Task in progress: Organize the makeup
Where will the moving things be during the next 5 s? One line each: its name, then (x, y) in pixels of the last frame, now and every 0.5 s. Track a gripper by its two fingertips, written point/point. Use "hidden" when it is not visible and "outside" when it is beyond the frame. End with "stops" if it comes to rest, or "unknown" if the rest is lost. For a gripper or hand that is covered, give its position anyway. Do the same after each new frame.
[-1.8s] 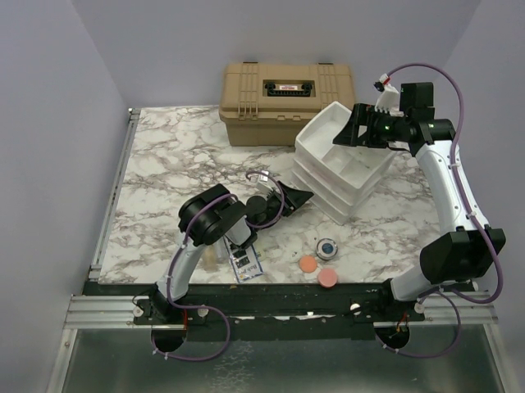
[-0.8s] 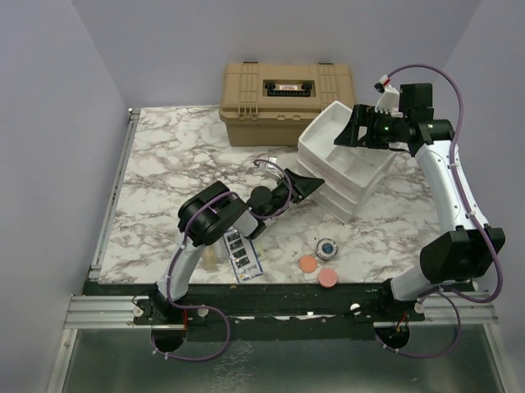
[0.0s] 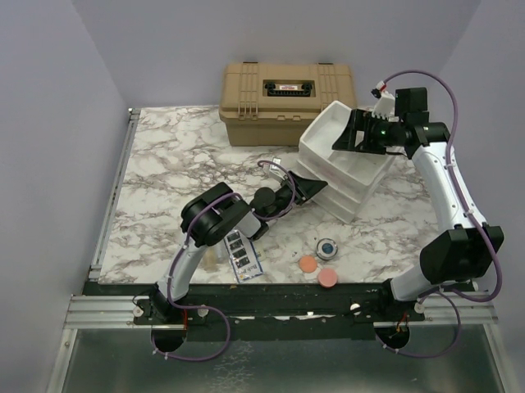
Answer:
white plastic drawer organizer: (343, 162) (348, 160) (352, 159) (351, 164) (350, 169) stops
robot's left gripper: (322, 184)/(325, 182) (316, 191)/(319, 189) (309, 197)/(315, 195) (313, 186)/(321, 188) (313, 188)/(322, 190) (305, 203)/(312, 201) (310, 196)/(317, 193) (317, 191)/(322, 187) stops
robot's right gripper: (335, 146)/(356, 149) (338, 146)/(361, 149) (347, 112)/(373, 112) (365, 107)/(391, 111) (356, 133)/(378, 142) (362, 129)/(380, 146) (361, 129)/(378, 145) (360, 128)/(378, 144) (367, 116)/(389, 129) (356, 132)/(382, 132) (364, 135)/(387, 136)

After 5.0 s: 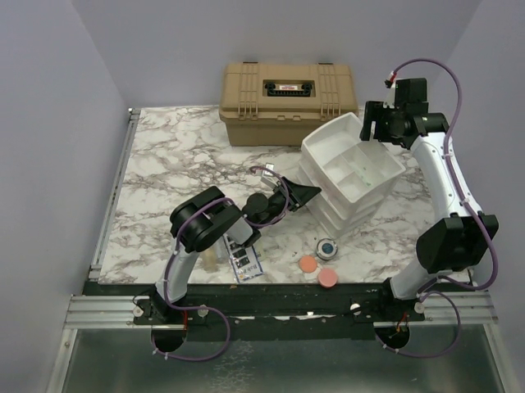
robot's left gripper: (316, 191)/(320, 188) (314, 190)/(317, 188) (314, 190)/(318, 187) (315, 190)/(318, 188) (313, 190)/(316, 188) (321, 180)/(324, 177) stops

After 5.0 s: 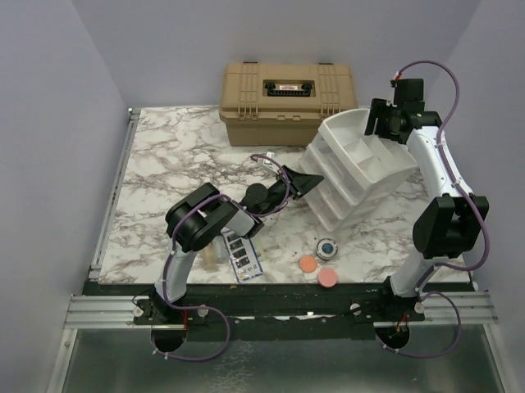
white plastic drawer organizer: (358, 168) (356, 171) (342, 173) (330, 174) (318, 175) (306, 176) (302, 177) (315, 176) (330, 176) stops
robot's left gripper: (321, 177)/(322, 176) (317, 174)/(318, 173) (304, 172)/(305, 170) (289, 161)/(289, 159) (274, 162)/(274, 160) (252, 168)/(252, 165) (248, 178)/(248, 175) (249, 183)/(249, 180) (258, 180)/(259, 174) (268, 167)/(283, 164) (271, 185)/(281, 183)
robot's right gripper: (367, 132)/(387, 135) (367, 136)/(388, 137) (354, 135)/(375, 133) (346, 137)/(367, 131) (331, 133)/(352, 126) (308, 133)/(328, 125) (293, 134)/(313, 123) (314, 130)/(335, 118) (322, 133)/(344, 120) (319, 135)/(342, 122) (319, 137)/(342, 124)

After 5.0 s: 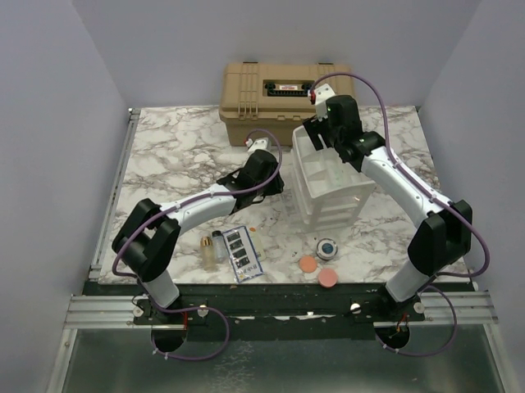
robot's left gripper: (273, 184)/(281, 183) (272, 184)/(280, 183) (268, 184)/(285, 183) (262, 178)/(283, 177) (264, 189)/(281, 188) (269, 194)/(285, 193) (274, 196)/(289, 195) (277, 195)/(291, 194) (277, 193)/(291, 193) (266, 181)/(282, 181) (265, 188)/(281, 186)
robot's right gripper: (319, 137)/(343, 124) (321, 136)/(345, 122) (317, 121)/(346, 108) (400, 117)/(424, 130) (376, 164)/(383, 178) (358, 185)/(361, 193) (350, 186)/(351, 188) (344, 189)/(345, 191) (364, 169)/(369, 175) (376, 132)/(392, 141) (353, 141)/(373, 144)

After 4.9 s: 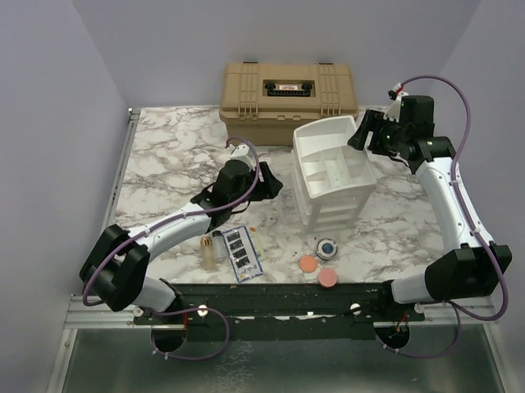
robot's left gripper: (265, 185)/(281, 184) (267, 189)/(282, 187) (270, 188)/(287, 187) (256, 180)/(276, 178) (227, 186)/(248, 177) (202, 192)/(223, 180) (171, 199)/(194, 183) (166, 202)/(188, 185) (167, 202)/(190, 185) (181, 203)/(206, 189) (191, 208)/(215, 195)
robot's right gripper: (351, 142)/(371, 146) (364, 135)/(385, 134) (358, 120)/(383, 115) (344, 140)/(366, 133) (278, 227)/(298, 209) (271, 259)/(291, 241) (248, 261)/(263, 253) (247, 264)/(259, 258) (256, 258)/(256, 258) (258, 248)/(258, 248) (251, 255)/(269, 245)

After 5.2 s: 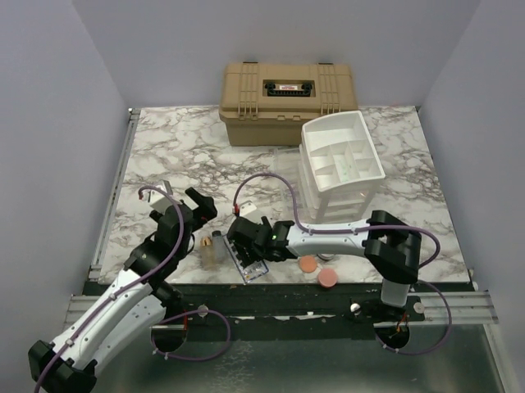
robot's left gripper: (186, 212)/(210, 198) (176, 212)/(198, 196) (178, 213)/(201, 197) (184, 212)/(206, 197) (185, 212)/(208, 197) (187, 211)/(210, 197) (192, 213)/(215, 200) stops
robot's right gripper: (245, 255)/(263, 245) (249, 256)/(258, 251) (260, 255)/(261, 255) (262, 251)/(262, 251) (262, 251)/(262, 251) (264, 248)/(264, 248) (254, 249)/(270, 241) (251, 249)/(265, 241) (255, 245)/(255, 245) (260, 242)/(260, 242) (254, 264)/(273, 252)

